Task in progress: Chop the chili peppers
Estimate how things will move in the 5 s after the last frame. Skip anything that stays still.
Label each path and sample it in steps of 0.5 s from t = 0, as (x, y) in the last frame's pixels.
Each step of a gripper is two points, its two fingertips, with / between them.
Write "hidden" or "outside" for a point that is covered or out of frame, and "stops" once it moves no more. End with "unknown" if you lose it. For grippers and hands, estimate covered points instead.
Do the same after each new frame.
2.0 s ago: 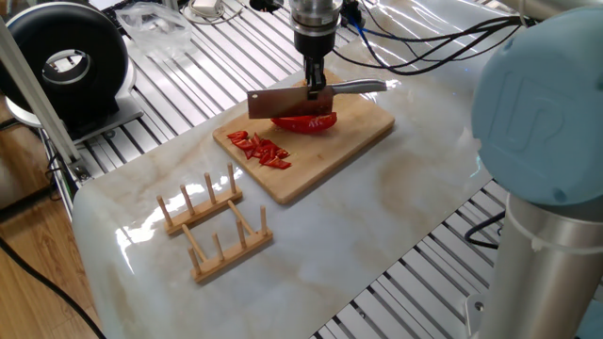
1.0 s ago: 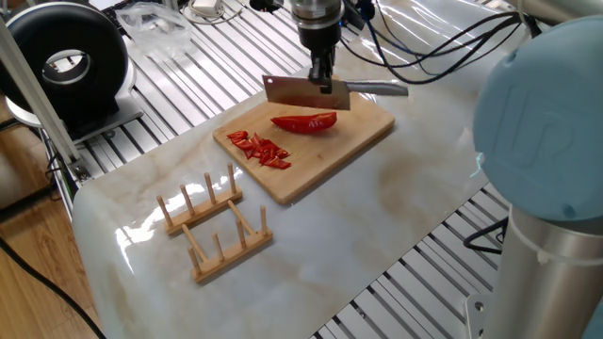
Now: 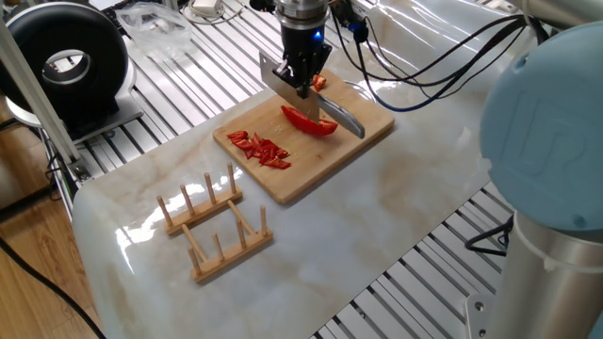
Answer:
steel cleaver: (304, 96) (305, 93) (297, 88) (288, 88) (279, 89) (274, 92) (274, 99) (276, 98) (283, 100) (289, 106) (287, 113)
gripper: (303, 97)/(304, 97) (304, 93)/(304, 93) (296, 87)/(297, 87) (281, 85)/(282, 85) (274, 87)/(275, 87) (270, 92)/(271, 92) (272, 101)/(273, 101) (274, 98)/(275, 97) (283, 102)/(284, 102) (291, 106)/(292, 106) (289, 116)/(289, 115)

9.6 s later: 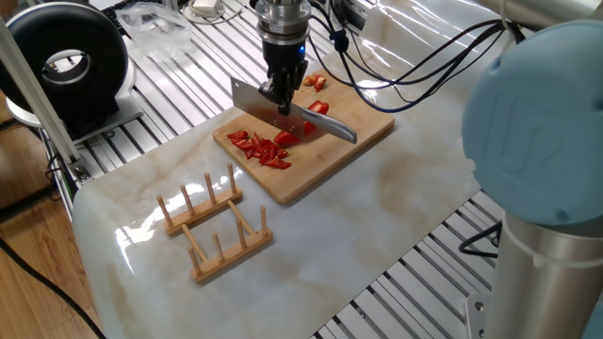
red chili pepper: (302, 124) (302, 124) (302, 124) (302, 123) (302, 122) (302, 122) (301, 121) (302, 118) (304, 115) stops

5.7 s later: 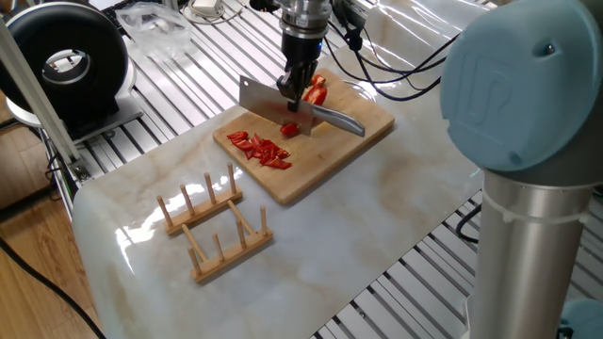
steel cleaver: (289, 108) (287, 109) (283, 110) (280, 111) (277, 114) (282, 108) (286, 102) (285, 89) (292, 90) (300, 90) (302, 92)
gripper: (294, 110)/(295, 110) (291, 108)/(291, 108) (286, 109)/(286, 109) (282, 113)/(282, 112) (279, 115)/(279, 115) (285, 110)/(285, 110) (287, 102)/(287, 102) (287, 91)/(288, 91) (298, 86)/(298, 86) (307, 91)/(307, 91) (307, 95)/(308, 95)

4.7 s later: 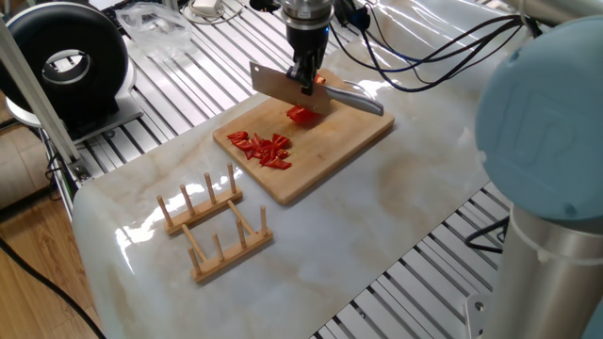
steel cleaver: (303, 90) (301, 93) (299, 95) (299, 96) (299, 97) (299, 99) stops
gripper: (307, 94)/(307, 93) (307, 96)/(307, 95) (303, 97)/(304, 97) (302, 98)/(303, 97) (302, 99)/(302, 99) (301, 102)/(301, 102) (300, 103)/(300, 103) (301, 103)/(301, 103) (301, 102)/(301, 102) (297, 102)/(298, 101) (295, 102)/(296, 102)

